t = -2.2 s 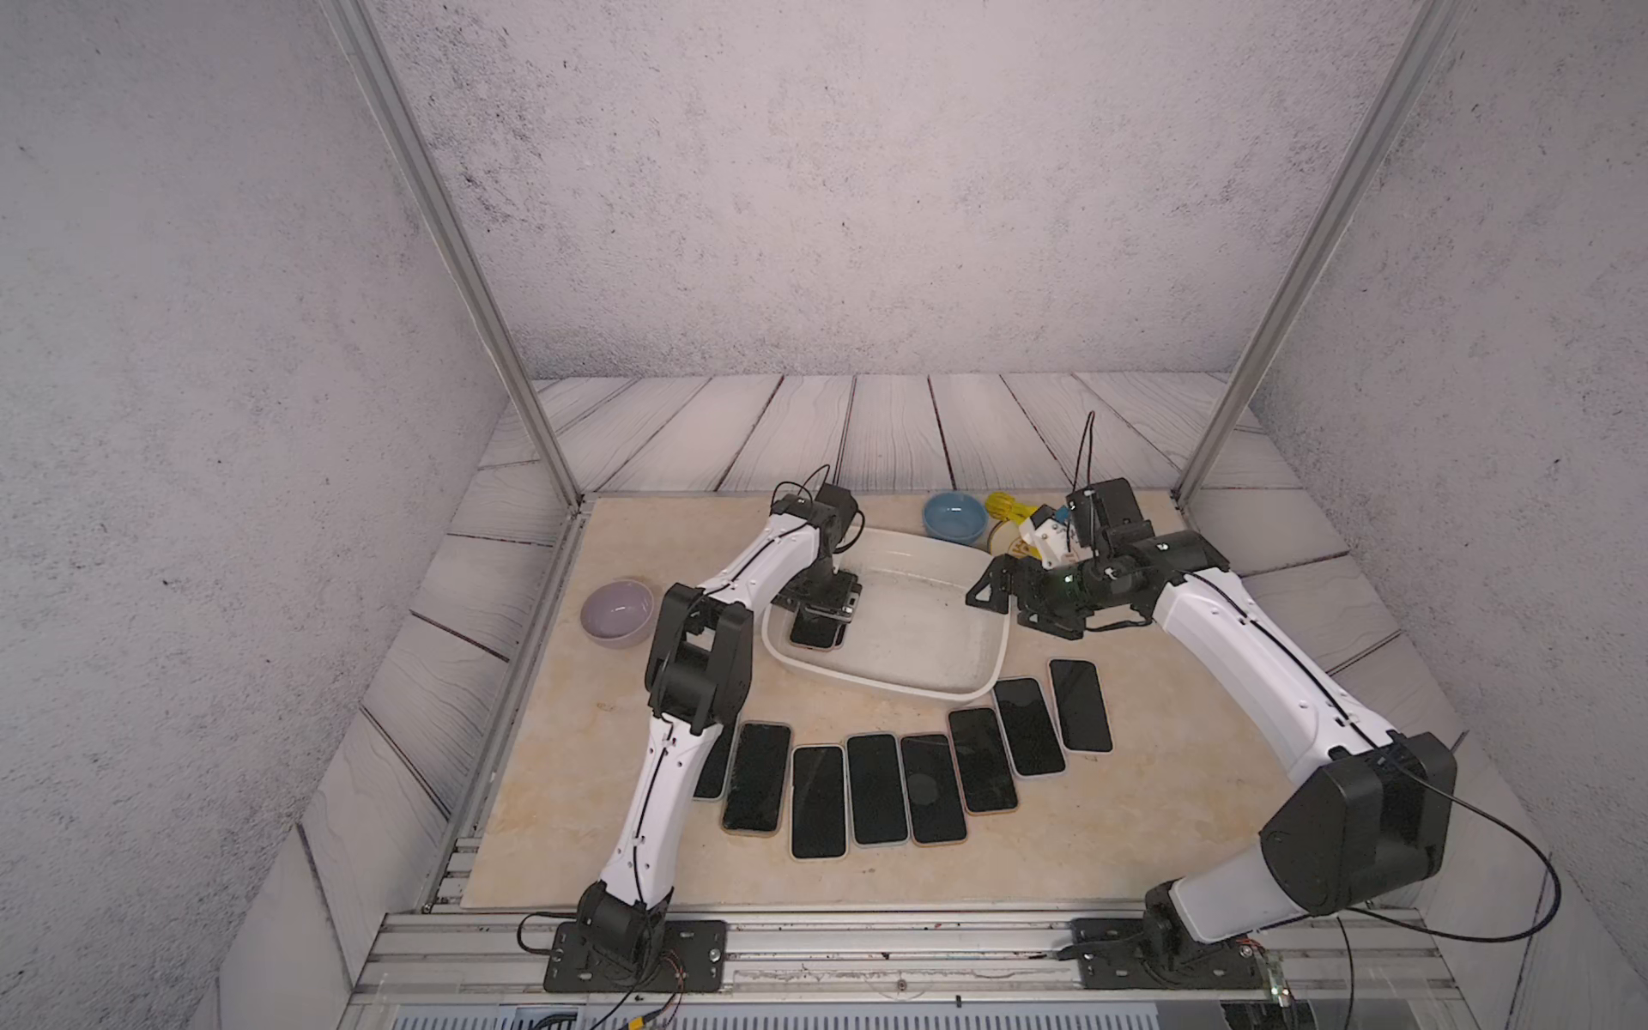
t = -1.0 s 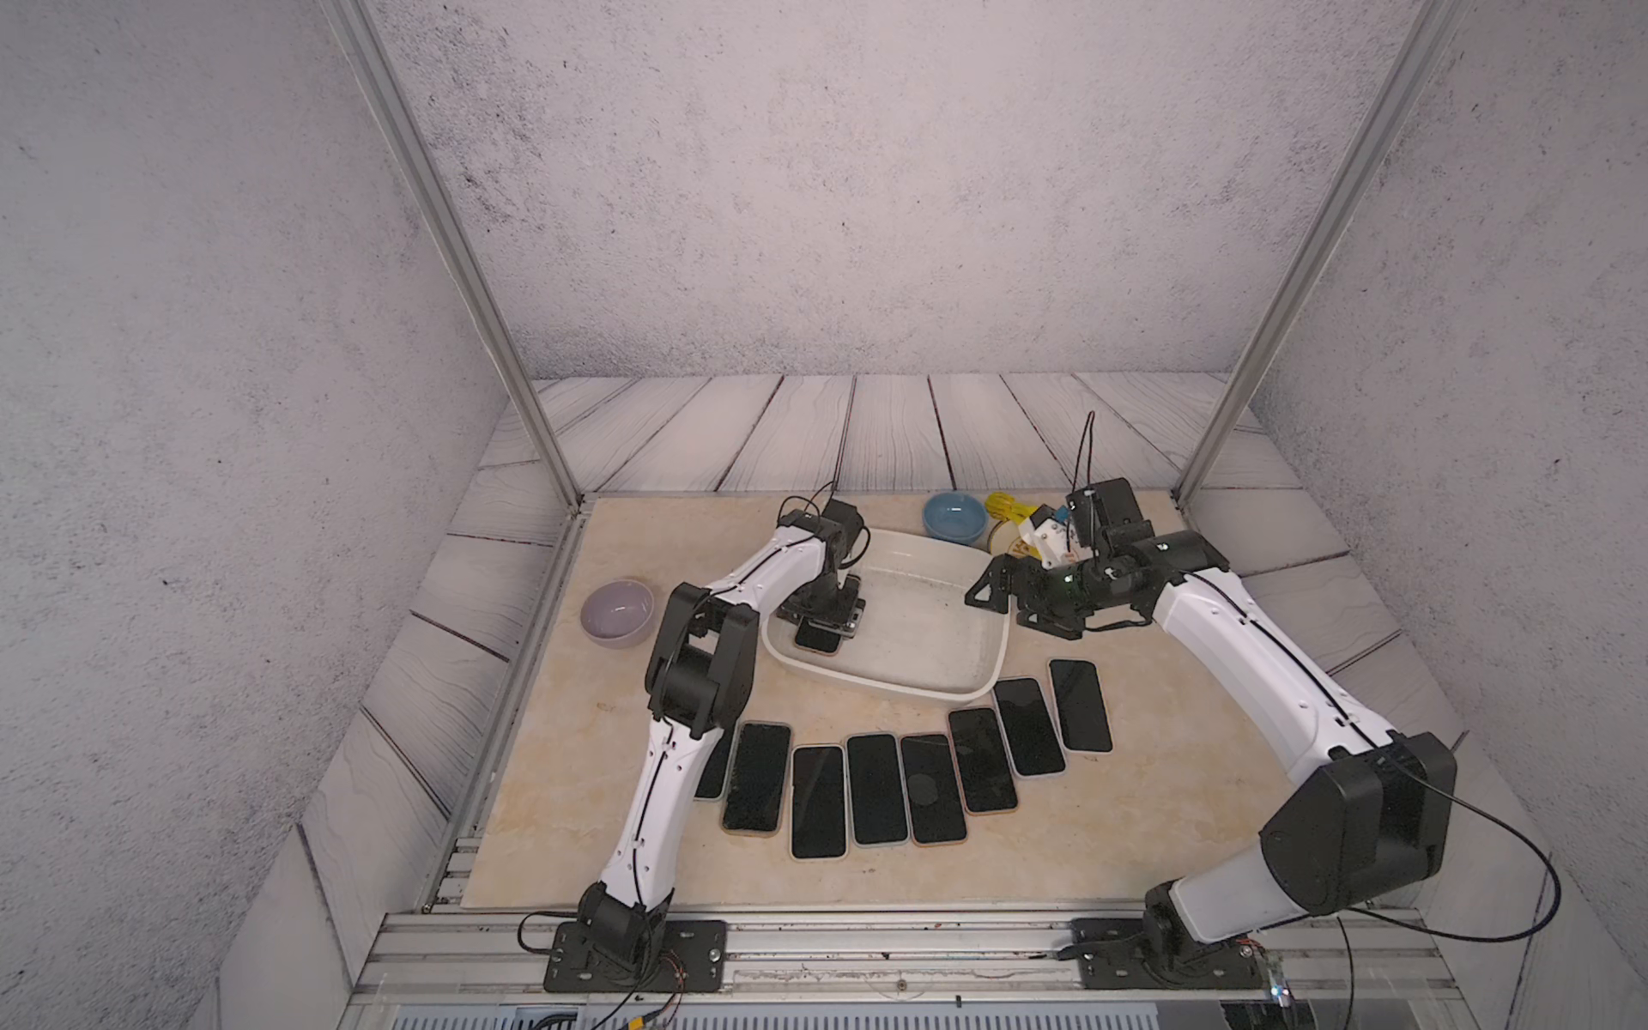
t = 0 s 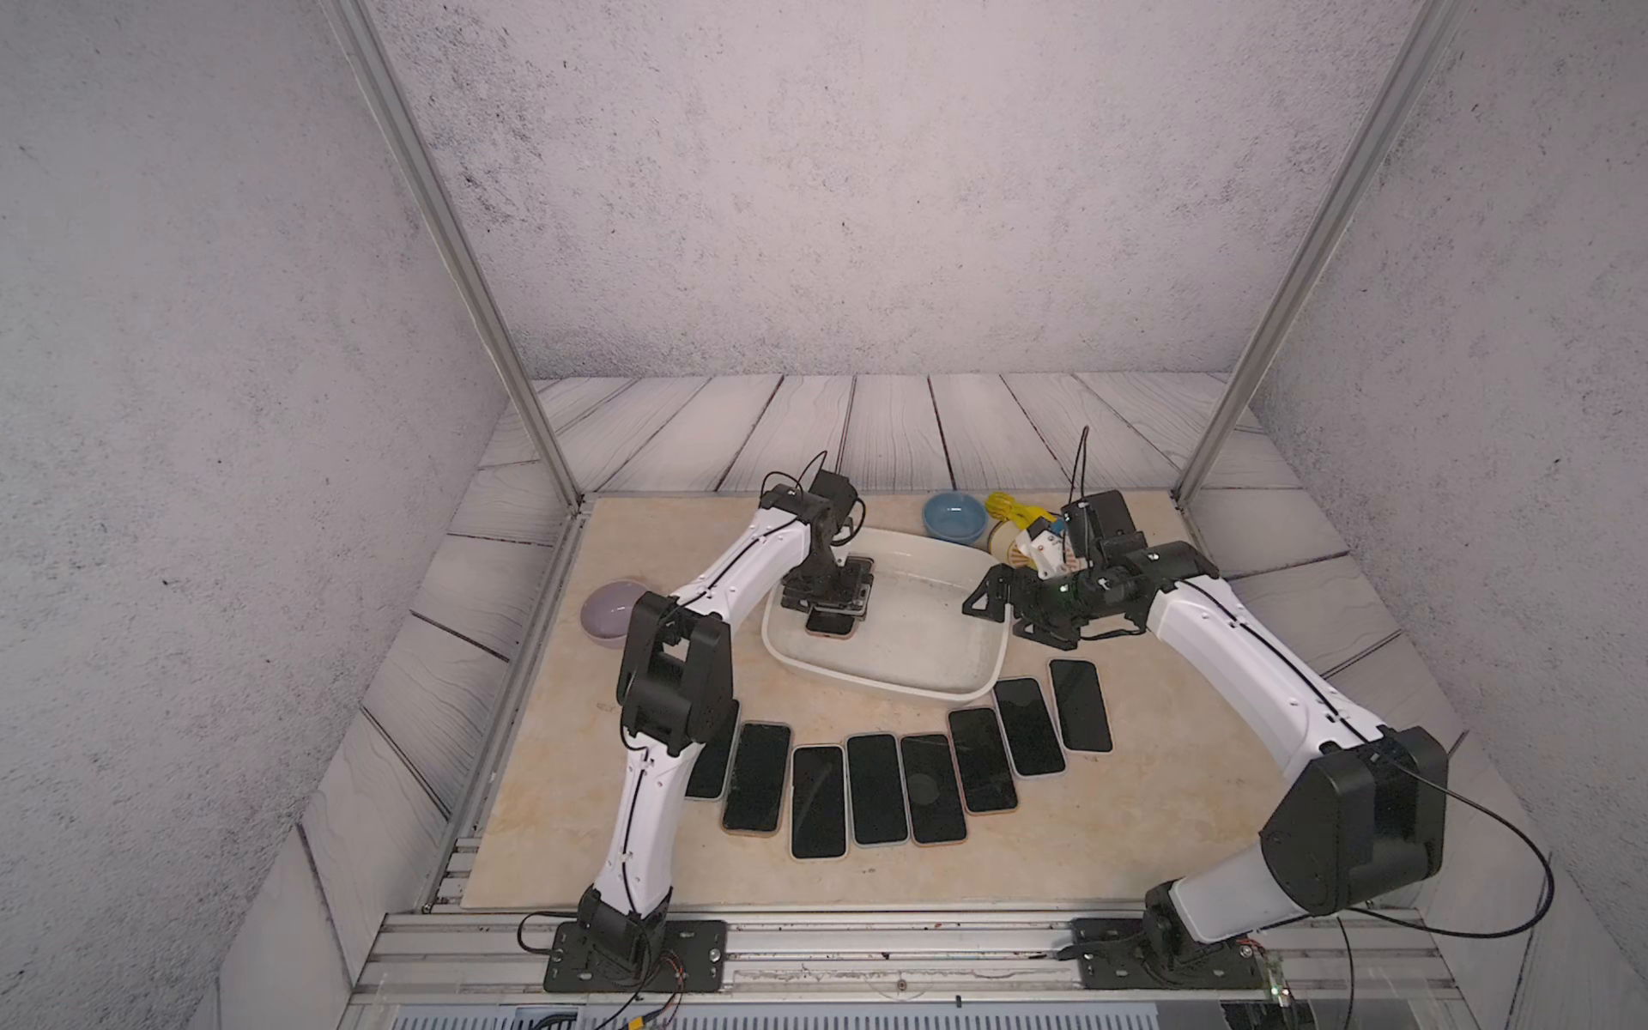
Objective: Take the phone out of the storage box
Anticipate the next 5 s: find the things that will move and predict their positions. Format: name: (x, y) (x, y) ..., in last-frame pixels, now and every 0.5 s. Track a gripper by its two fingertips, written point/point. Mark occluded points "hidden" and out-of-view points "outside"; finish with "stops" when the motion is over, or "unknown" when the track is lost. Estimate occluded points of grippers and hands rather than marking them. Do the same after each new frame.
black smartphone: (839, 595) (846, 604) (852, 614) (855, 618) (856, 620) (858, 614) (859, 603) (860, 592) (797, 603) (719, 620) (718, 620)
robot's left gripper: (817, 610)/(864, 616) (821, 619)/(869, 621) (836, 633)/(881, 638) (835, 633)/(880, 639) (831, 631)/(885, 636) (833, 631)/(884, 636) (836, 631)/(880, 636) (836, 611)/(881, 616) (795, 582)/(844, 582) (674, 643)/(725, 633) (697, 634)/(743, 626)

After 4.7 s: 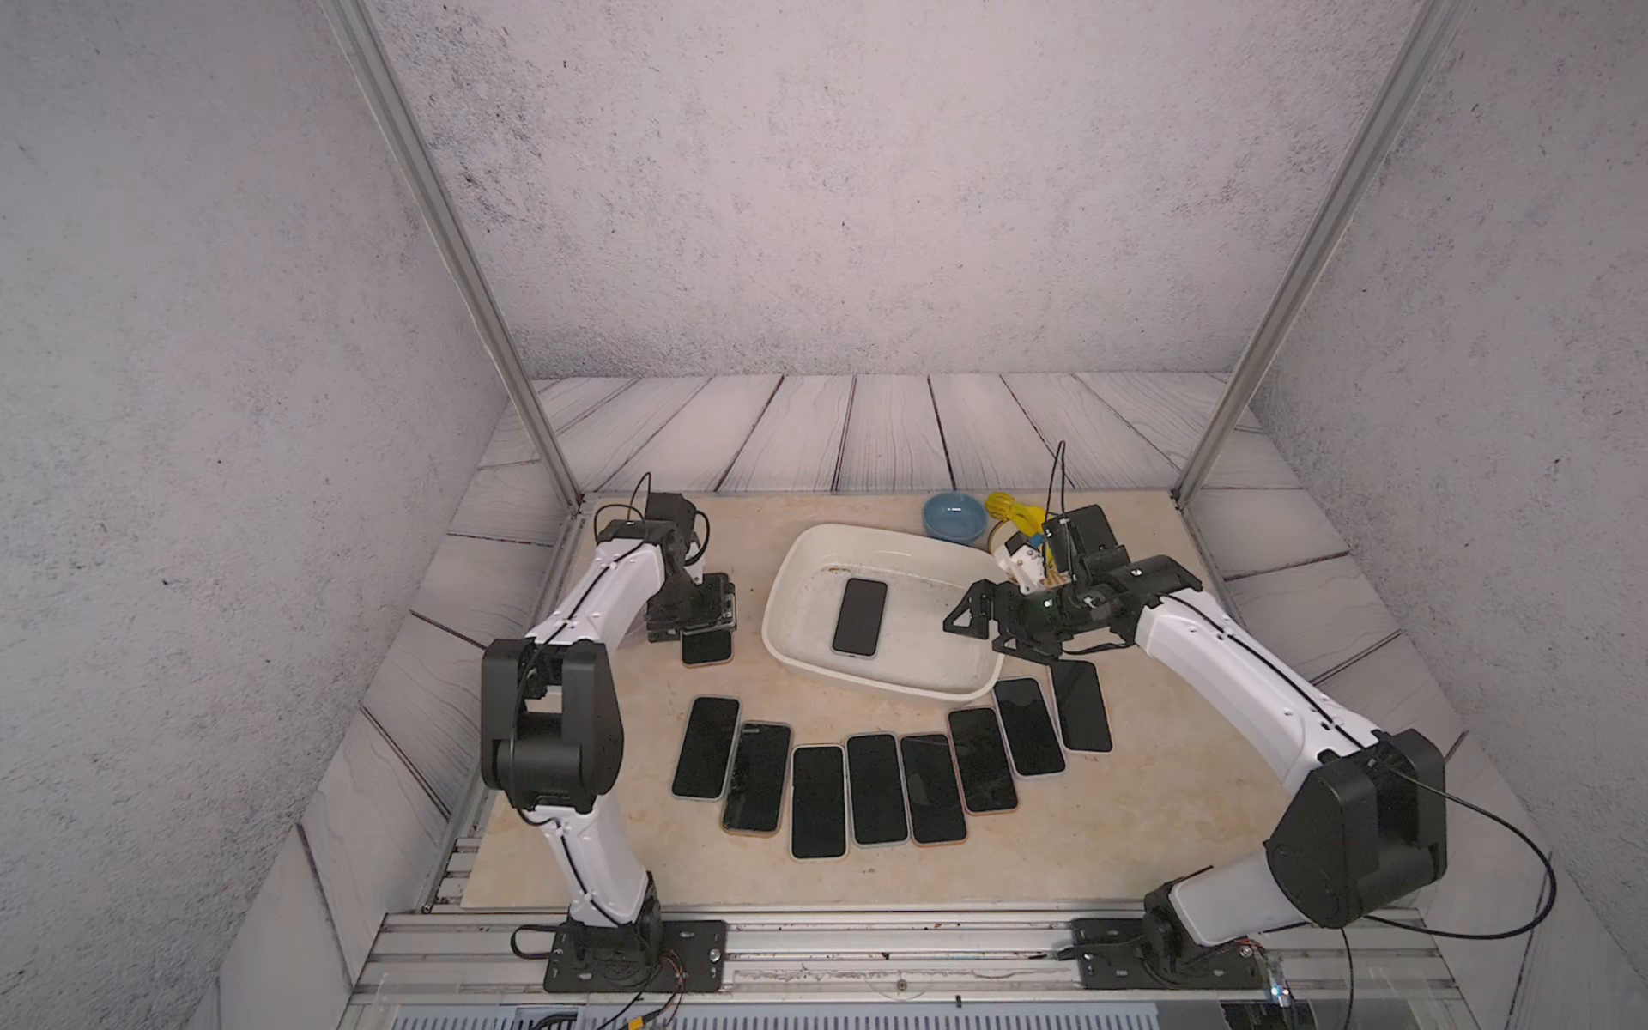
black smartphone: (708, 618) (724, 622) (739, 628) stops
robot's left gripper: (685, 636)/(734, 627) (708, 639)/(754, 632) (722, 643)/(766, 639) (713, 631)/(769, 623) (705, 657)/(764, 633) (713, 717)/(774, 689) (711, 731)/(773, 704) (702, 744)/(766, 718) stops
robot's right gripper: (946, 625)/(994, 646) (954, 641)/(1008, 660) (963, 641)/(1021, 659) (958, 637)/(1016, 656) (907, 611)/(966, 619) (871, 611)/(929, 611) (846, 611)/(903, 611) (841, 606)/(898, 611) (843, 607)/(899, 612) (843, 615)/(895, 619) (842, 639)/(894, 636)

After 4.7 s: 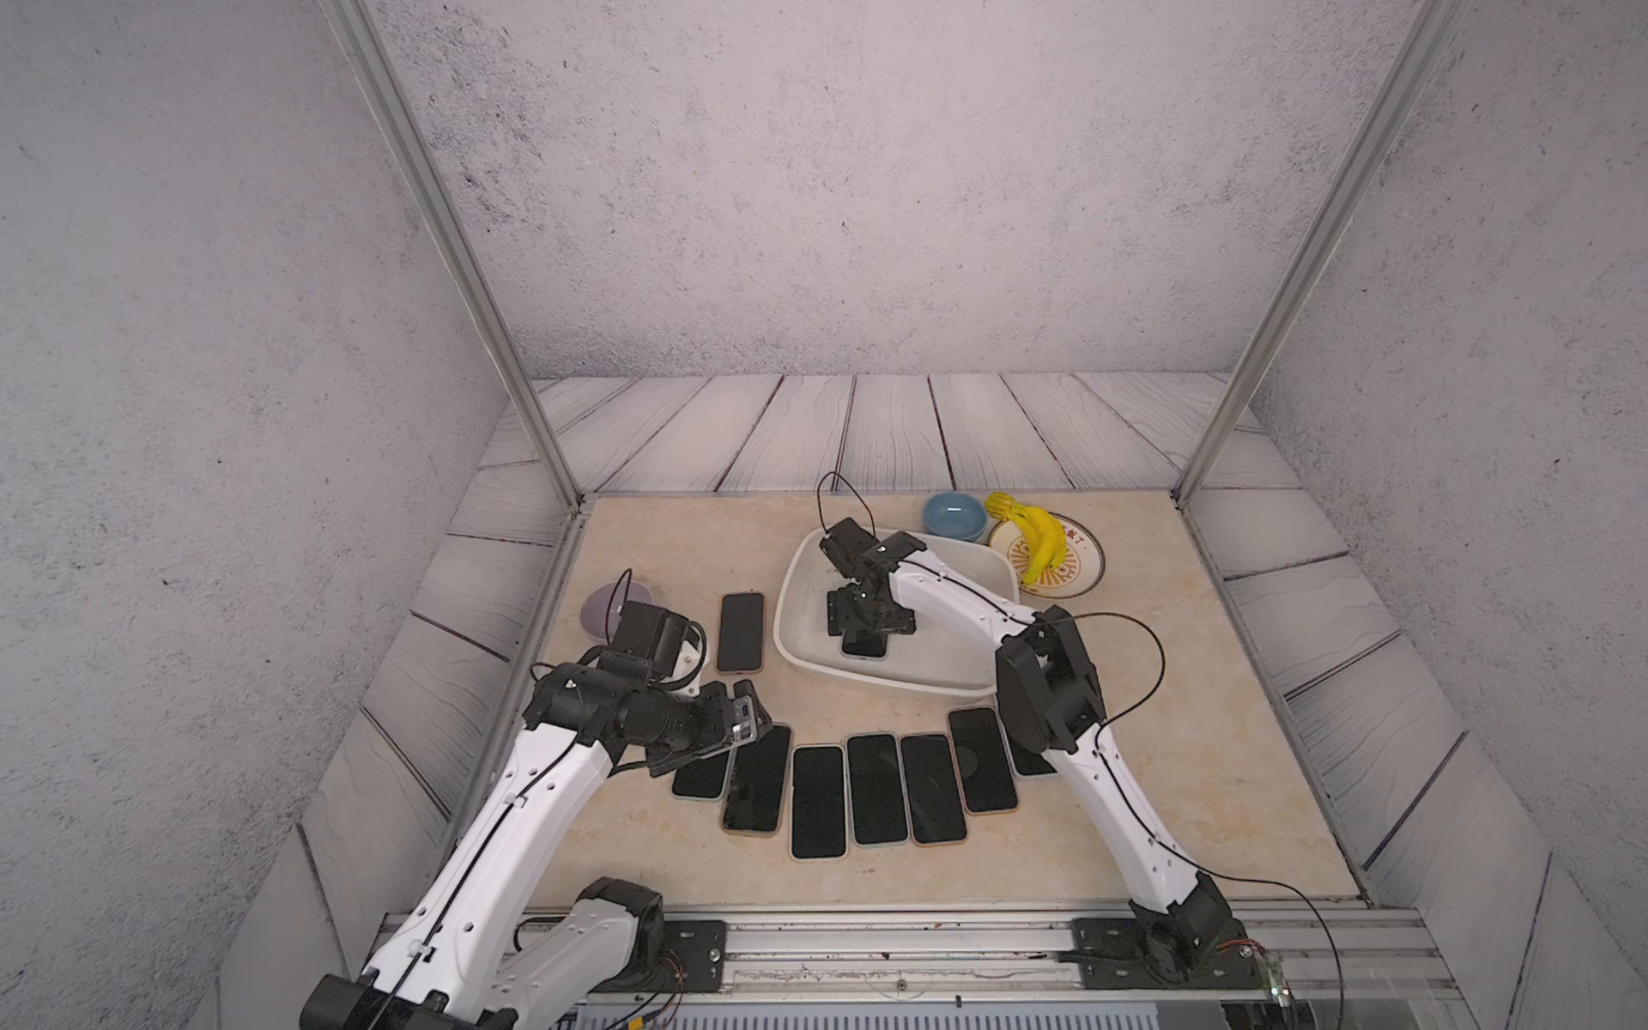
black smartphone: (868, 618) (878, 615) (886, 614) (888, 618) (906, 574) (1094, 615) (1136, 669) (1137, 690) stops
robot's left gripper: (705, 749)/(769, 725) (708, 746)/(772, 722) (708, 746)/(772, 722) (714, 740)/(777, 715) (734, 714)/(795, 690) (771, 687)/(828, 666) (781, 689)/(839, 669) (774, 695)/(833, 676) (767, 698)/(826, 678) (758, 695)/(818, 674) (738, 690)/(800, 669)
robot's right gripper: (839, 632)/(891, 631) (850, 633)/(905, 632) (862, 626)/(906, 624) (869, 631)/(913, 626) (886, 582)/(931, 585) (1064, 623)/(1118, 632) (1114, 682)/(1168, 686) (1113, 705)/(1164, 706) (1101, 697)/(1161, 701) (1102, 626)/(1166, 636) (1105, 590)/(1168, 607)

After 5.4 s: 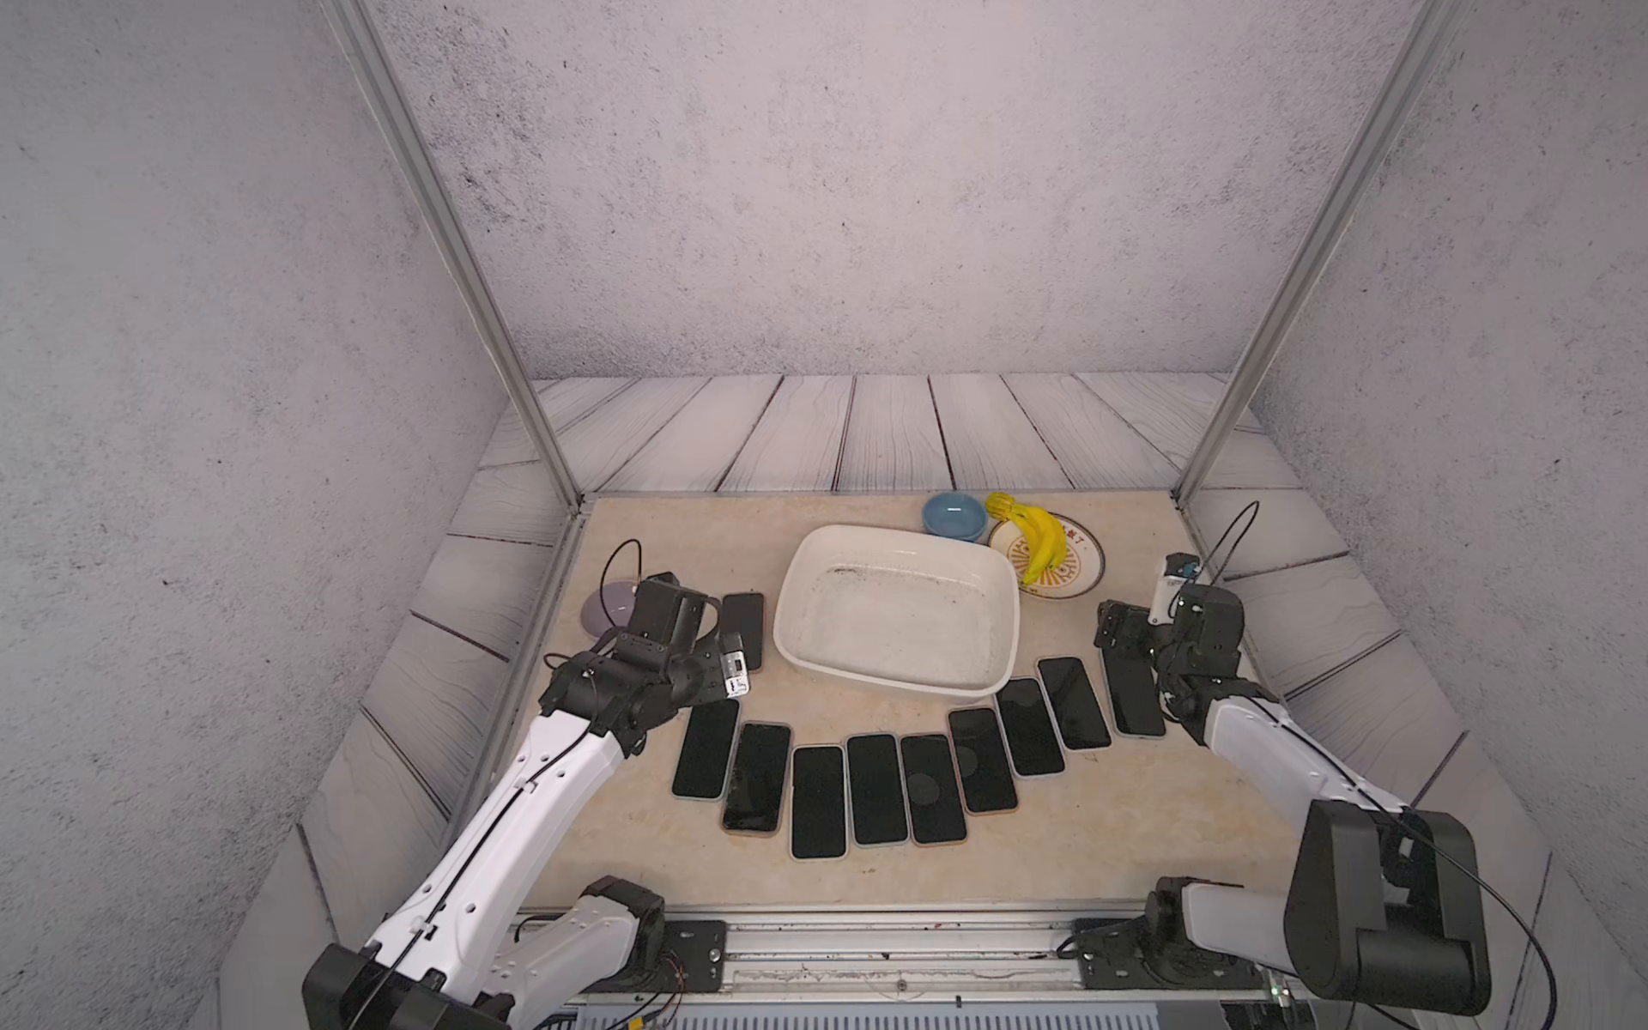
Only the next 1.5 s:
robot's left gripper: (665, 678)/(737, 661) (587, 674)/(662, 659) (606, 664)/(672, 653) (628, 637)/(692, 632)
robot's right gripper: (1103, 607)/(1165, 620) (1090, 628)/(1149, 637) (1079, 627)/(1137, 630) (1072, 630)/(1134, 633)

